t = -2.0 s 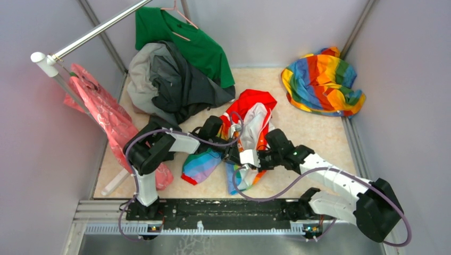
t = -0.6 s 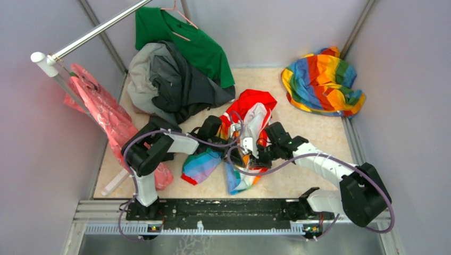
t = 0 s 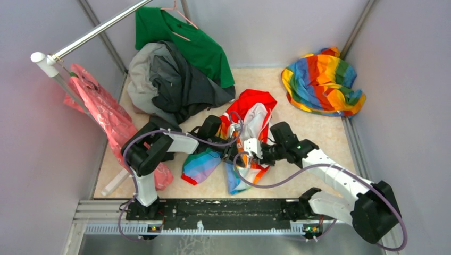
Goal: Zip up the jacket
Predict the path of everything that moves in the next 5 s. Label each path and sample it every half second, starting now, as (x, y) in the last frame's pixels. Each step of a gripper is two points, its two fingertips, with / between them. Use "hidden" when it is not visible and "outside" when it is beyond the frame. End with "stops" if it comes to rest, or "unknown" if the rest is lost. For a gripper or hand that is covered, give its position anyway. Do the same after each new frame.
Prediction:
robot's right gripper: (253, 160)/(253, 160) (254, 156)/(254, 156) (250, 159)/(250, 159) (254, 146)/(254, 146) (257, 162)/(257, 150) (256, 168)/(255, 160) (255, 168)/(254, 160) (253, 169)/(252, 162) (253, 170)/(252, 163) (251, 169)/(249, 164) (248, 165)/(247, 161)

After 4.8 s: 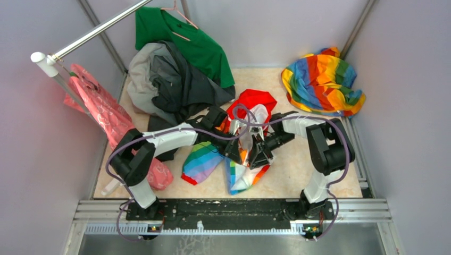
robot's right gripper: (250, 168)/(248, 163) (248, 164)/(246, 161) (248, 164)/(247, 162) (248, 163)/(248, 162) (248, 162)/(248, 161) (248, 162)/(248, 162) (249, 164)/(249, 163) (248, 164)/(248, 163) (248, 163)/(248, 163) (250, 155)/(250, 155) (248, 155)/(248, 154)

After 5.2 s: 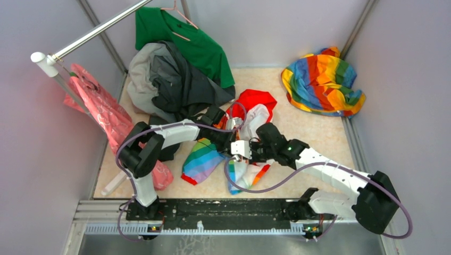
robot's left gripper: (239, 160)/(239, 160) (236, 160)/(238, 160) (224, 148)/(229, 150) (234, 168)/(238, 169) (240, 169)/(245, 167) (245, 166)/(247, 164) (246, 161)/(247, 160) (246, 162)/(247, 161) (243, 162)/(244, 161) stops

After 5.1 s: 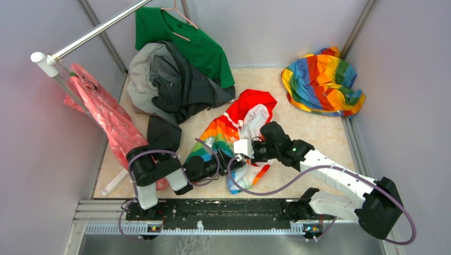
robot's left gripper: (243, 164)/(245, 162) (245, 159)/(245, 158) (244, 160)/(244, 160) (242, 164)/(242, 164) (240, 162)/(240, 162) (238, 171)/(238, 171) (236, 178)/(236, 178) (222, 170)/(226, 174) (230, 145)/(241, 154) (242, 135)/(250, 141) (249, 140)/(249, 140)
robot's right gripper: (247, 153)/(247, 153) (247, 153)/(247, 153) (249, 151)/(249, 151) (253, 146)/(253, 146) (255, 129)/(255, 129) (253, 121)/(253, 120) stops

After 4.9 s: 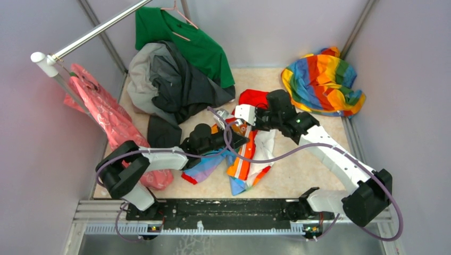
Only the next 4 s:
robot's left gripper: (249, 139)/(249, 139) (247, 148)/(247, 148) (245, 151)/(245, 151) (243, 154)/(245, 156) (227, 139)/(236, 150) (225, 134)/(237, 145) (227, 127)/(241, 134) (221, 108)/(237, 116) (214, 103)/(229, 113)
robot's right gripper: (252, 120)/(252, 119) (253, 111)/(253, 111) (253, 105)/(253, 105) (255, 103)/(255, 102) (252, 108)/(253, 107) (246, 121)/(249, 112) (263, 115)/(271, 105) (287, 82)/(305, 73) (297, 73)/(318, 71)

